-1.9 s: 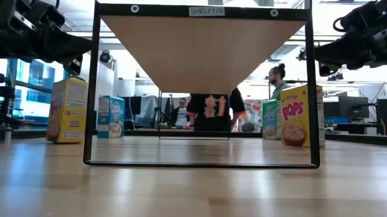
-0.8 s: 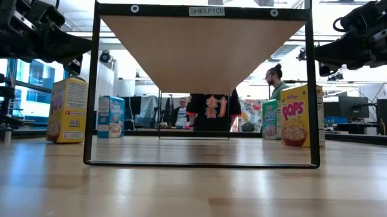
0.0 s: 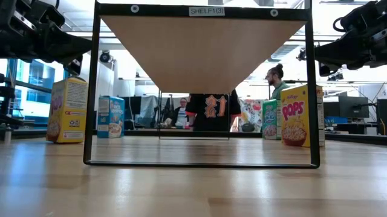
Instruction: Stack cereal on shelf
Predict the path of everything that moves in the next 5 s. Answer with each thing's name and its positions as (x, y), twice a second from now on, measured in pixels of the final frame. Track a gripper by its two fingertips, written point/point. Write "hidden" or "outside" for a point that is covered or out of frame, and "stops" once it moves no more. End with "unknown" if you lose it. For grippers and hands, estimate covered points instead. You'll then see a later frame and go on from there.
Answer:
green cereal box: (273, 119) (273, 119) (273, 119) (273, 119) (273, 119) (273, 119) (273, 119) (273, 119) (274, 116) (253, 50) (241, 11)
robot's right gripper: (303, 64)/(303, 64) (303, 64)/(303, 64) (303, 64)/(303, 64) outside (278, 31)/(283, 40) (259, 83)/(278, 86) (259, 108)/(279, 108) (263, 115)/(277, 115) (268, 111)/(274, 111) (259, 49)/(263, 52) (231, 8)/(232, 12)

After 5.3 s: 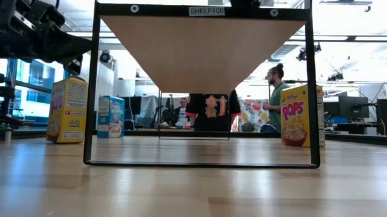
robot's right gripper: (228, 46)/(229, 47) (220, 50)/(221, 51) (218, 51)/(219, 53) (216, 48)/(218, 52) (225, 23)/(227, 29) (256, 28)/(256, 34) (233, 57)/(233, 57) (234, 67)/(234, 67) (232, 77)/(232, 77) (229, 75)/(229, 75) (230, 74)/(230, 74)

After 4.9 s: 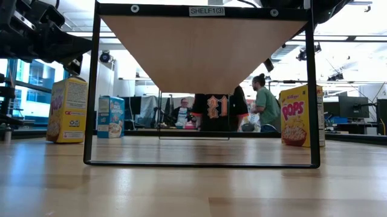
robot's right gripper: (229, 72)/(229, 72) (231, 79)/(231, 79) (225, 70)/(225, 70) (230, 75)/(230, 75) (257, 45)/(258, 50) outside/(323, 24) outside outside outside outside outside

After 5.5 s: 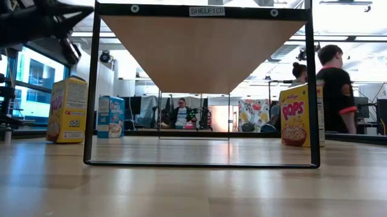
green cereal box: hidden hidden hidden hidden hidden hidden hidden hidden (175, 5) (177, 11) (178, 15)
robot's left gripper: (94, 8)/(94, 8) outside outside outside outside outside outside outside (166, 7)/outside (169, 34)/(174, 23) (175, 4)/outside
robot's right gripper: outside outside outside outside outside outside outside outside outside/(270, 10) outside/(262, 9) outside

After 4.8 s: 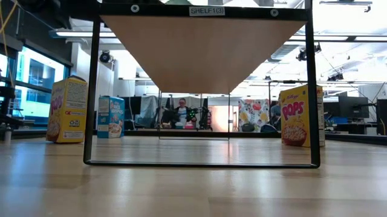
green cereal box: (178, 15) hidden hidden hidden (174, 6) (177, 6) (180, 5) (176, 8) (163, 16) hidden hidden
robot's left gripper: (173, 25)/(176, 12) outside outside outside outside outside outside (174, 5)/outside (170, 36)/(175, 29) (176, 43)/(184, 39) (181, 52)/(190, 49)
robot's right gripper: outside outside outside outside outside outside outside outside outside/(230, 1) stops

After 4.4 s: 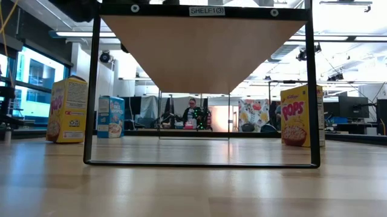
robot's left gripper: (171, 42)/(178, 37) (182, 47)/(191, 44) (184, 59)/(193, 55) (183, 54)/(197, 48) (171, 15)/(183, 5) (166, 47)/(166, 47) (177, 68)/(177, 68) (181, 64)/(181, 64) (167, 33)/(167, 33) outside (117, 0)/(117, 0)
robot's right gripper: outside/(231, 1) outside/(231, 2) outside/(231, 2) outside/(231, 2) outside/(231, 2) outside/(231, 2) outside/(231, 3) outside/(231, 3) outside/(233, 6) (262, 16)/(268, 27) (301, 58)/(316, 72)

